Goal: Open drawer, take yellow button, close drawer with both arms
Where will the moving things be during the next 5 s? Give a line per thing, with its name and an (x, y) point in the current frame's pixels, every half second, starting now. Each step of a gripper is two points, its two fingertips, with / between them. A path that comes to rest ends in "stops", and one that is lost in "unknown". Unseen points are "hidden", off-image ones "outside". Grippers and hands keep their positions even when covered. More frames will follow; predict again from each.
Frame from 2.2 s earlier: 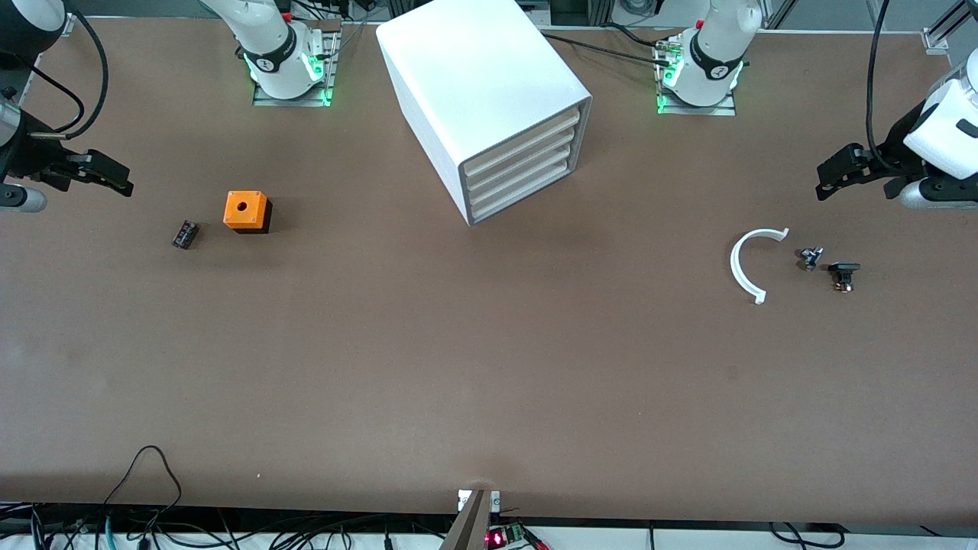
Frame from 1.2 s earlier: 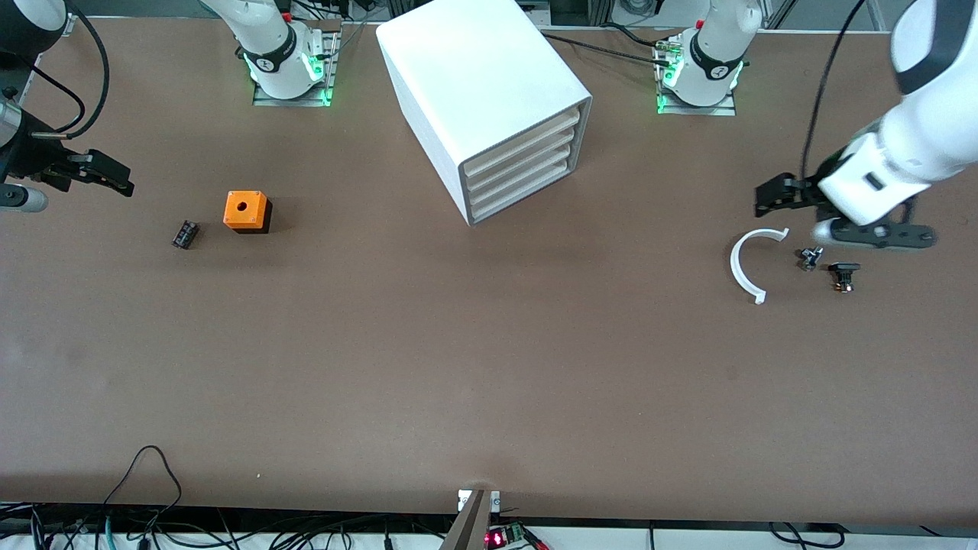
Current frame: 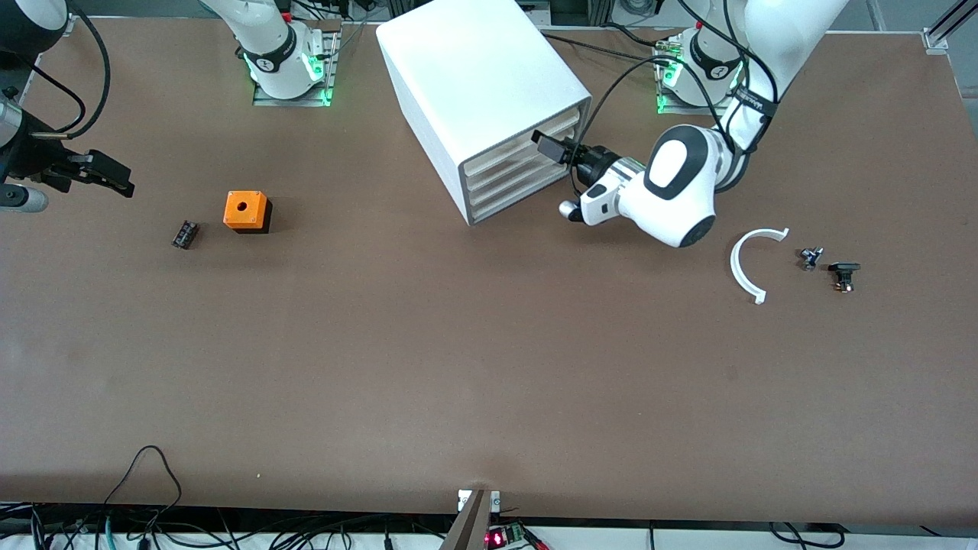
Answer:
white drawer: (501, 110) (503, 114) (516, 132) (546, 172) (552, 180) stops
robot's left gripper: (534, 134)/(561, 140) (533, 124)/(551, 127) (565, 168)/(574, 170) (596, 208)/(613, 213) (670, 255)/(702, 262) (779, 210)/(834, 220) (805, 194)/(869, 198) (803, 191)/(866, 195) (821, 198)/(877, 198) (810, 202)/(868, 205) (804, 202)/(864, 205)
robot's right gripper: (70, 187)/(128, 192) (71, 190)/(129, 195) (84, 195)/(142, 198) (146, 227)/(200, 224) (277, 251)/(330, 233) (399, 259)/(442, 220) (494, 253)/(516, 206) (522, 237)/(535, 192) (531, 237)/(536, 193) (540, 237)/(543, 194) (545, 230)/(547, 187)

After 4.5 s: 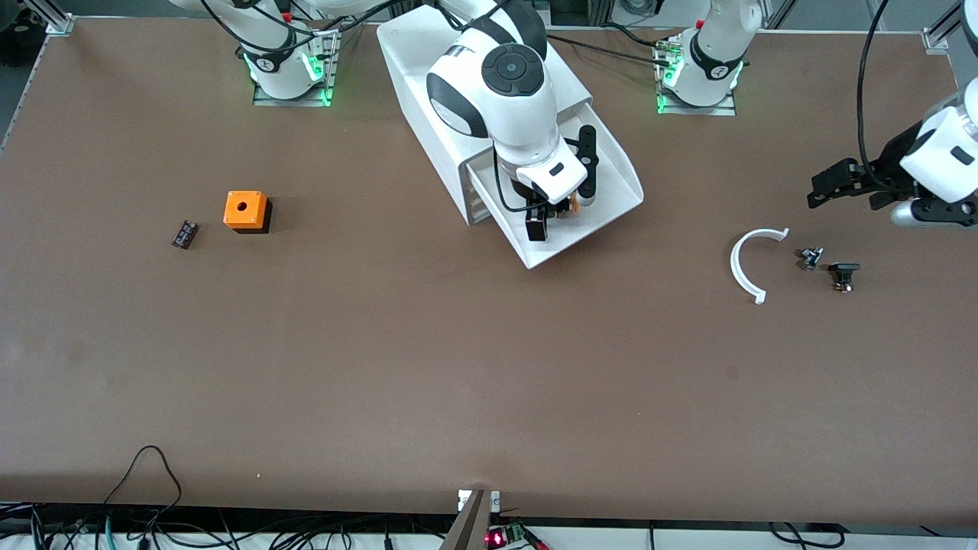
white drawer: (552, 180) (552, 180) (552, 180) (552, 180) (552, 180) (552, 180) (552, 180) (552, 180) (535, 162) (512, 128) (501, 110)
yellow button with black body: (556, 205) (556, 205) (556, 205) (556, 205) (558, 199) (556, 199) (555, 199) (384, 291) hidden (241, 316) (242, 312)
robot's left gripper: (811, 203)/(869, 204) (804, 202)/(864, 205) (807, 202)/(867, 205) (808, 202)/(867, 205) (805, 202)/(865, 205) (804, 203)/(864, 206) (756, 230)/(812, 226) (625, 260)/(666, 244) (572, 235)/(609, 216) (528, 175)/(567, 160) (537, 189)/(573, 171)
robot's right gripper: (540, 237)/(543, 194) (545, 230)/(547, 187) (543, 225)/(543, 182) (542, 221)/(542, 179) (545, 212)/(544, 186) (547, 209)/(546, 190) (535, 211)/(542, 191) (357, 311)/(377, 294) (280, 304)/(302, 299) (230, 315)/(250, 314) (234, 298)/(253, 297)

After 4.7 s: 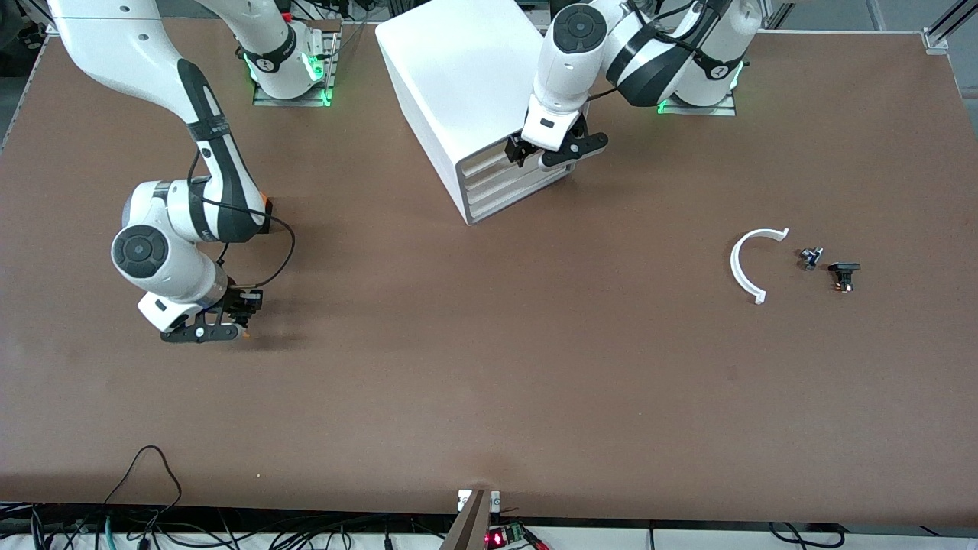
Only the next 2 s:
robot's left gripper: (520, 163)/(558, 148) (596, 239)/(630, 216) (738, 220)/(785, 209) (796, 179)/(854, 175) (804, 181)/(865, 177)
robot's right gripper: (230, 310)/(250, 309) (232, 291)/(252, 290) (199, 289)/(245, 290) (147, 271)/(202, 277) (80, 249)/(141, 260)

